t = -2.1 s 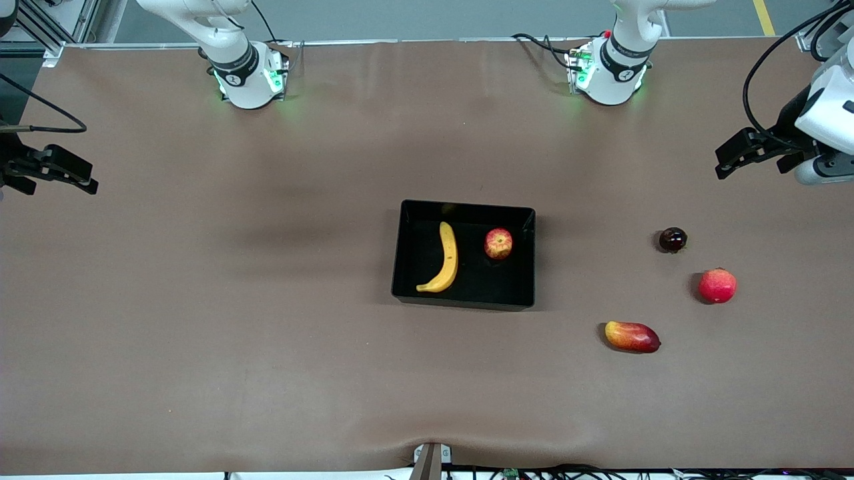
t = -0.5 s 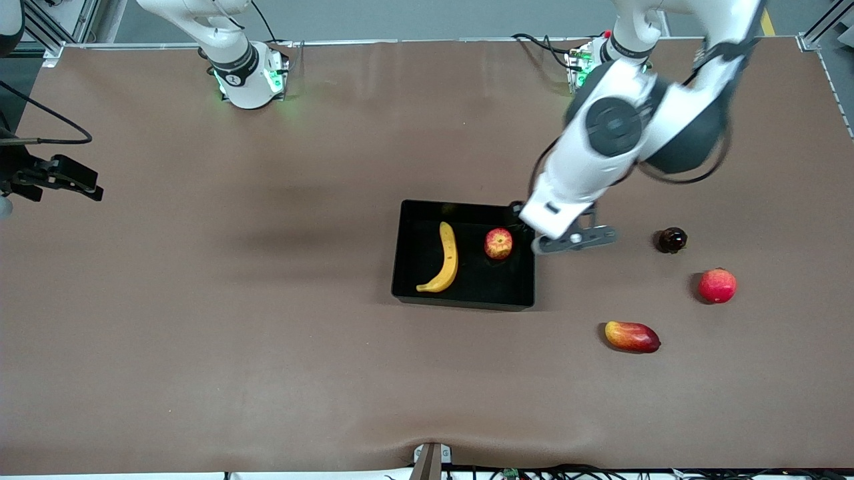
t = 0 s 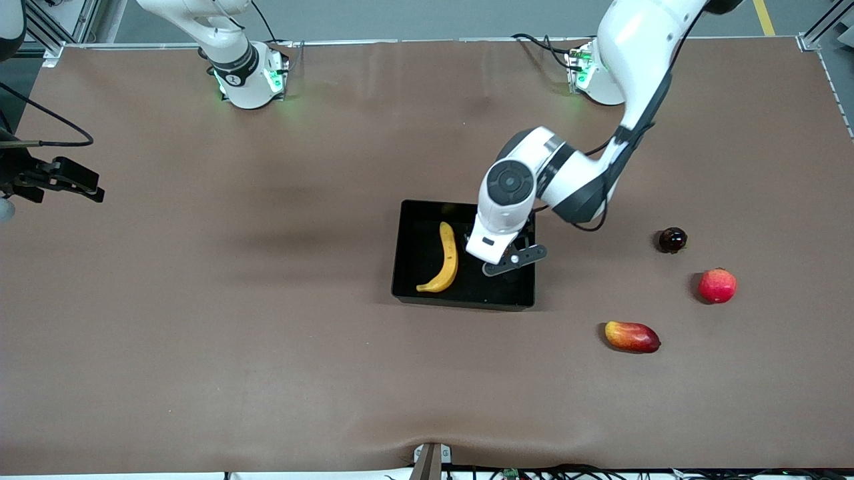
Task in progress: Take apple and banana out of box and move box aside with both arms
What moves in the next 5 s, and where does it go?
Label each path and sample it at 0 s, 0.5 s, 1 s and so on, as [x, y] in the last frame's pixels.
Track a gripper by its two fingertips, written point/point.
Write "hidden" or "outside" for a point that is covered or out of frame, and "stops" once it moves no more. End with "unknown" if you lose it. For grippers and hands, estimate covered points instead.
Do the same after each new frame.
red-yellow apple: hidden hidden hidden hidden [631, 278] [691, 287] [676, 291] stops
robot's left gripper: [476, 248]/[512, 236] [481, 249]/[514, 237] [485, 251]/[508, 242] [506, 261]/[534, 251] [624, 278]/[656, 271] [682, 291]/[711, 285] [664, 295]/[691, 291] [662, 302]/[696, 297] [648, 295]/[690, 293] [527, 263]/[569, 264] [447, 250]/[484, 254]

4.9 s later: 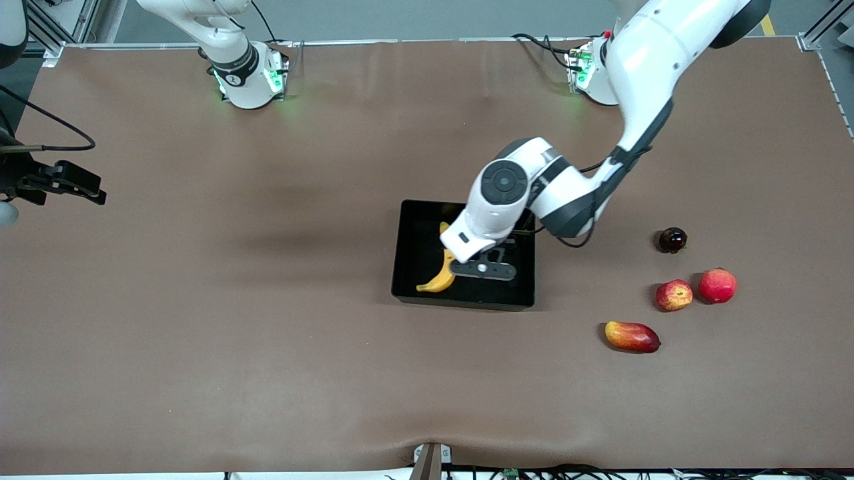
yellow banana: [444, 260] [444, 260] [438, 260] [432, 262] [467, 265] [590, 295] [665, 323] [718, 348] [705, 345] [712, 340] [710, 335]
black box: [464, 255] [464, 255] [464, 255] [464, 255] [464, 255] [464, 255] [464, 255] [463, 255] [448, 262] [371, 274] [277, 272]
robot's left gripper: [455, 251]/[493, 255] [428, 253]/[463, 256] [420, 257]/[452, 260] [426, 265]/[439, 266] [458, 260]/[473, 261] [589, 300]/[606, 302] [699, 318]/[716, 325] [714, 349]/[728, 359] [701, 348]/[712, 360] [712, 345]/[723, 356] [707, 337]/[719, 350]
robot's right gripper: [46, 200]/[102, 199] [48, 201]/[103, 201] [51, 204]/[106, 203] [85, 217]/[137, 214] [194, 216]/[240, 212] [299, 233]/[341, 232] [371, 248]/[407, 251] [390, 255]/[400, 256] [381, 260]/[383, 260] [296, 264]/[299, 264] [200, 266]/[202, 266]

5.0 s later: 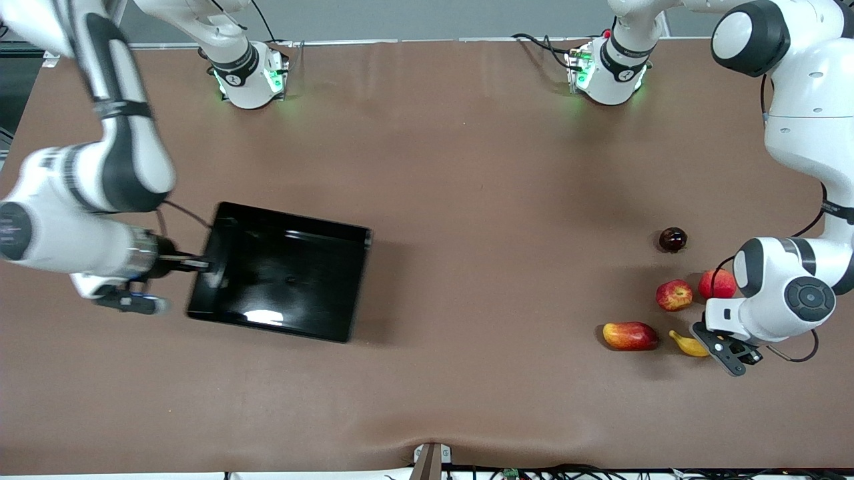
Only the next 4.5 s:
black box: [280, 272] [230, 266] [180, 261] stops
robot's left gripper: [708, 338]/[720, 351] [695, 336]/[730, 362] [703, 330]/[748, 348] [712, 311]/[763, 315] [708, 273]/[762, 269] [722, 219]/[784, 212] [731, 174]/[791, 169] [724, 158]/[782, 155] [729, 153]/[788, 150] [731, 155]/[789, 151]
robot's right gripper: [206, 266]/[208, 267] [117, 261]/[119, 261] [102, 261]/[103, 261] [90, 272]/[105, 272] [42, 302]/[87, 293] [74, 258]/[122, 255] [46, 181]/[100, 182] [24, 125]/[83, 127] [33, 143]/[92, 142] [35, 149]/[93, 147]

